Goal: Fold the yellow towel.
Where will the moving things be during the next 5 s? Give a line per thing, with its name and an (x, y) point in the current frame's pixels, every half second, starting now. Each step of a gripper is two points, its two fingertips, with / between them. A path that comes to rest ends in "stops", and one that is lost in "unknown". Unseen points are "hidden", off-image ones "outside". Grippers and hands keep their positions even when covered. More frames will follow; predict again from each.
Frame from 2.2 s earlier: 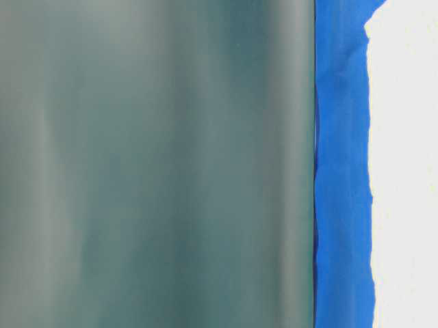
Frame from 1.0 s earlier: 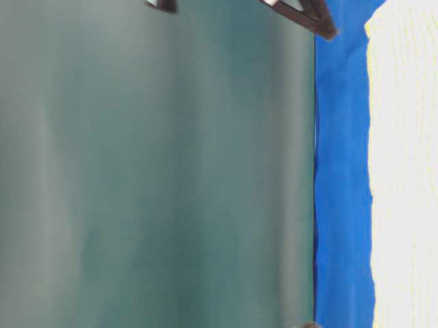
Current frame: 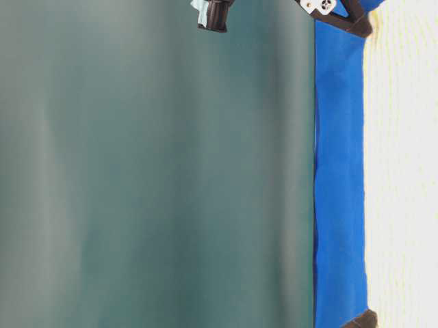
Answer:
yellow checked towel: (402, 163) (393, 165) (384, 166) (387, 163) (409, 156) (419, 155) (428, 156) (430, 156) (430, 156) (428, 152) (424, 135)
right gripper: (370, 33)/(368, 32) (349, 36)/(348, 36) (337, 33)/(336, 33) (341, 11)/(340, 11) outside outside outside outside outside outside (392, 1)/(390, 1)
left gripper: (374, 314)/(371, 312) (352, 319)/(349, 317) (331, 321)/(327, 318) outside outside outside outside outside outside outside outside

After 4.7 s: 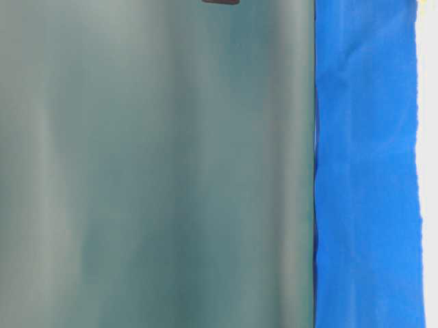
yellow checked towel: (428, 152) (420, 123) (385, 155) (372, 170) (360, 184) (352, 159) (349, 105) (348, 63) (367, 52) (383, 64) (386, 122)
right gripper: outside (392, 1)/(390, 1) (315, 1)/(313, 0) (299, 33)/(297, 32) (284, 66)/(283, 65) (272, 90)/(271, 89) (263, 109)/(262, 108) (257, 123)/(255, 122) (259, 92)/(257, 90) (287, 105)/(286, 103) (284, 159)/(284, 158)
left gripper: outside outside outside outside outside outside outside (298, 1)/(289, 0) (318, 0)/(306, 0) (394, 2)/(383, 2) (410, 110)/(397, 103)

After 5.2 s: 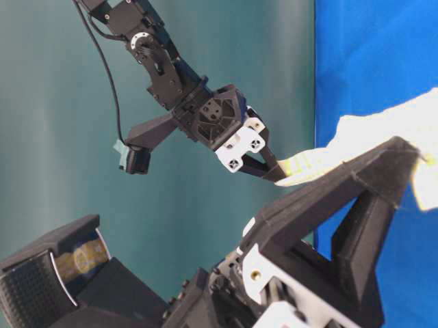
yellow checked towel: (387, 143) (384, 156) (385, 176) (389, 180) (389, 180) (389, 180) (389, 180) (389, 180) (388, 179) (386, 178) (383, 177)
right gripper: (283, 180)/(283, 178) (284, 185)/(283, 183) (286, 185)/(284, 182) (269, 143)/(265, 142) (256, 92)/(248, 98) (271, 112)/(265, 116) (314, 133)/(311, 133) (344, 143)/(341, 141) (348, 140)/(346, 139) (345, 136)/(344, 135) (341, 129)/(339, 127)
left gripper: (415, 150)/(402, 140) (434, 171)/(426, 162) (414, 235)/(393, 209) (317, 255)/(296, 232) (253, 276)/(240, 262) (273, 246)/(262, 241) (314, 219)/(306, 215) (339, 215)/(334, 211) (341, 219)/(338, 216) (335, 218)/(332, 216) (332, 221)/(329, 218)

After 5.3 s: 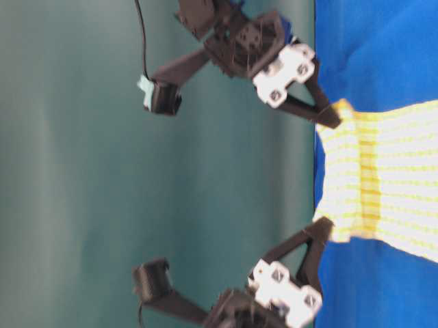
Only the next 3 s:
yellow checked towel: (382, 176) (404, 173) (417, 174) (417, 178) stops
right gripper: (338, 124)/(337, 123) (393, 110)/(391, 109) (430, 102)/(429, 92) (423, 85)/(416, 75) (385, 41)/(361, 64) outside outside
left gripper: (331, 223)/(326, 219) (397, 254)/(393, 252) (437, 283)/(434, 276) (421, 305)/(419, 291) (381, 324)/(373, 314) outside outside

